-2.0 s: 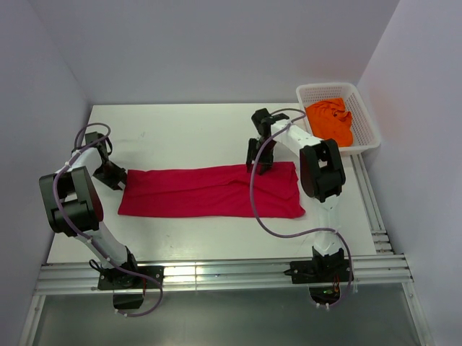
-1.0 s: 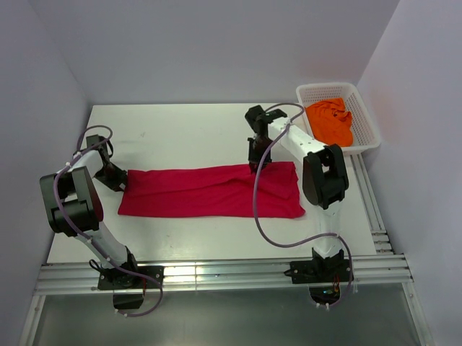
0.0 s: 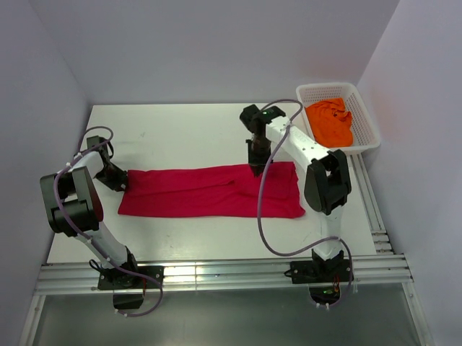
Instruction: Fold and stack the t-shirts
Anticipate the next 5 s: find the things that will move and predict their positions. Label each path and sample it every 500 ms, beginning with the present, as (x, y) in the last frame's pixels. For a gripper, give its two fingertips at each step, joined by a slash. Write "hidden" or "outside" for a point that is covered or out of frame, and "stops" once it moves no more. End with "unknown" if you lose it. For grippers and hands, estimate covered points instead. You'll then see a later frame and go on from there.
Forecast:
red t-shirt: (214, 192) (214, 192) (215, 195) (215, 195) (213, 193) (204, 180) (202, 168) (204, 166) (204, 166) (211, 169) (236, 175)
robot's left gripper: (125, 190)/(127, 187) (126, 187)/(128, 185) (127, 187)/(129, 185) (128, 187)/(129, 185) (128, 187)/(129, 185) (128, 190)/(129, 188) (167, 177)/(168, 177) (172, 187)/(179, 183) (162, 191)/(170, 187) (180, 197)/(180, 197) (255, 222)/(268, 216)
robot's right gripper: (256, 176)/(257, 176) (274, 189)/(274, 189) (271, 200)/(271, 200) (259, 192)/(259, 192) (276, 194)/(276, 194) (240, 156)/(240, 156) (181, 110)/(193, 120) (226, 135)/(244, 141) (267, 189)/(283, 192) (285, 209)/(304, 212) (293, 219)/(312, 222)

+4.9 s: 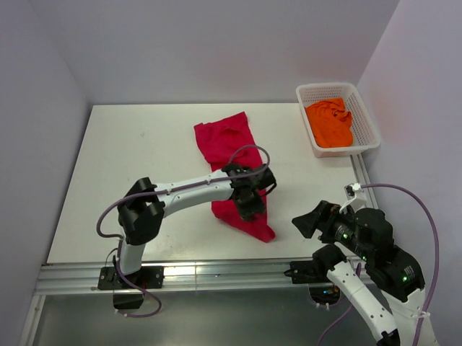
red t-shirt: (235, 175) (237, 177) (238, 177) (236, 181) (233, 192) (232, 195) (232, 195) (232, 195) (232, 195) (232, 197) (229, 218)
robot's left gripper: (252, 220)/(259, 216) (233, 222)/(248, 213) (223, 209)/(234, 204) (230, 222)/(230, 222) (223, 245)/(223, 245) (231, 221)/(242, 218) (236, 233)/(243, 232) (233, 236)/(239, 235) (237, 239)/(237, 239) (237, 242)/(237, 242) (220, 295)/(220, 295)
robot's right gripper: (293, 218)/(312, 221) (292, 224)/(310, 227) (287, 224)/(305, 227) (286, 225)/(304, 229) (286, 225)/(304, 229) (284, 226)/(302, 231) (284, 226)/(302, 231) (284, 227)/(302, 231) (284, 227)/(302, 231) (283, 228)/(301, 233) (282, 230)/(300, 235)

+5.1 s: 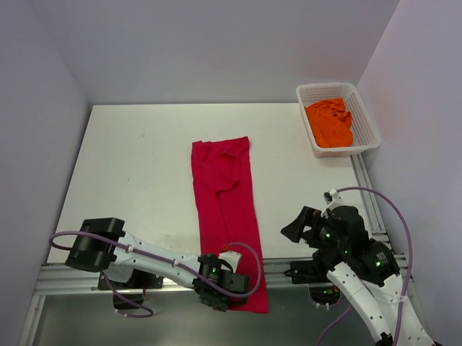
red t-shirt: (228, 224) (228, 224) (228, 224) (228, 220) (225, 198) (219, 184) (219, 183) (222, 185) (226, 196) (226, 202) (226, 203)
robot's left gripper: (213, 304)/(221, 307) (209, 269)/(232, 269) (207, 197)/(208, 197) (206, 173)/(206, 173) (211, 145)/(211, 145) (196, 118)/(208, 106) (188, 196)/(199, 191) (207, 216)/(216, 214) (214, 232)/(222, 230) (204, 248)/(213, 246) (201, 224)/(209, 221)
robot's right gripper: (282, 230)/(300, 234) (271, 221)/(282, 224) (251, 192)/(251, 192) (229, 170)/(229, 170) (208, 146)/(217, 151) (216, 123)/(225, 128) (253, 190)/(264, 192) (270, 214)/(280, 216) (279, 224)/(288, 227) (277, 228)/(287, 231) (273, 227)/(284, 231)

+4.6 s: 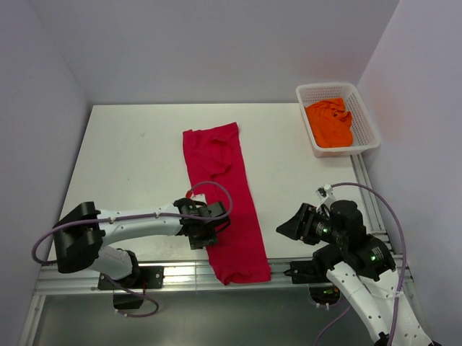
red t-shirt: (226, 203) (226, 203) (225, 197) (222, 176) (220, 172) stops
robot's left gripper: (203, 246)/(212, 244) (201, 219)/(208, 216) (210, 193)/(216, 191) (207, 160)/(212, 158) (188, 142)/(194, 139) (174, 217)/(188, 210) (197, 220)/(214, 211) (196, 242)/(211, 234) (199, 242)/(209, 237) (204, 239)/(206, 238) (205, 239)/(206, 239)
robot's right gripper: (277, 228)/(287, 231) (273, 227)/(284, 231) (273, 226)/(284, 229) (271, 221)/(283, 224) (271, 221)/(282, 224) (264, 219)/(278, 224) (261, 216)/(275, 221) (259, 214)/(272, 219) (257, 216)/(269, 221) (254, 233)/(266, 237) (244, 237)/(254, 239)

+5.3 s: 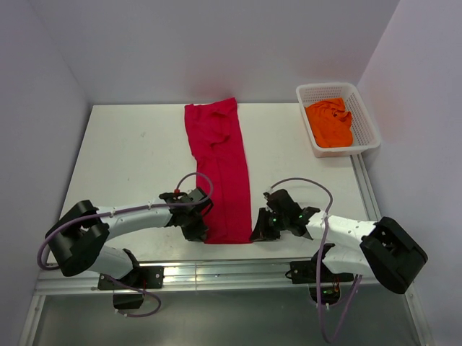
red t-shirt: (220, 172) (218, 165) (215, 152) (214, 148) (214, 146) (214, 146) (214, 146) (214, 146) (214, 147) (215, 150) (218, 162)
robot's left gripper: (204, 239)/(205, 239) (203, 225)/(203, 225) (199, 196)/(199, 196) (188, 156)/(189, 156) (172, 145)/(188, 134) (173, 180)/(190, 169) (185, 190)/(201, 181) (187, 191)/(200, 183) (194, 187)/(194, 187) (192, 187)/(192, 187) (191, 200)/(191, 200)
robot's right gripper: (250, 239)/(250, 239) (250, 221)/(250, 221) (240, 193)/(240, 193) (231, 155)/(231, 155) (223, 137)/(240, 142) (239, 168)/(257, 172) (236, 171)/(253, 175) (237, 184)/(250, 187) (241, 186)/(241, 186) (243, 183)/(243, 183) (249, 196)/(249, 196)

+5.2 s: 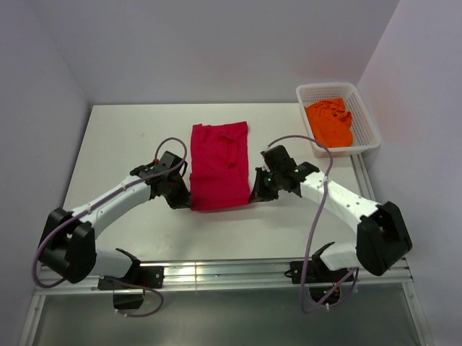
red t-shirt: (219, 167) (222, 178) (221, 172) (219, 169) (219, 169) (219, 169) (219, 169) (220, 170) (219, 167) (195, 150) (130, 131)
robot's left gripper: (191, 205)/(191, 205) (188, 203)/(188, 203) (189, 172)/(189, 172) (178, 142)/(191, 131) (160, 143)/(170, 132) (160, 152)/(168, 143) (184, 153)/(194, 144) (188, 155)/(197, 150) (205, 153)/(205, 153) (170, 134)/(170, 134) (81, 125)/(95, 109)
robot's right gripper: (250, 200)/(250, 200) (257, 203)/(257, 203) (252, 183)/(252, 183) (229, 127)/(250, 134) (243, 142)/(263, 152) (234, 153)/(252, 162) (240, 140)/(260, 150) (264, 143)/(284, 155) (285, 155)/(306, 168) (293, 163)/(314, 178) (290, 166)/(311, 179)

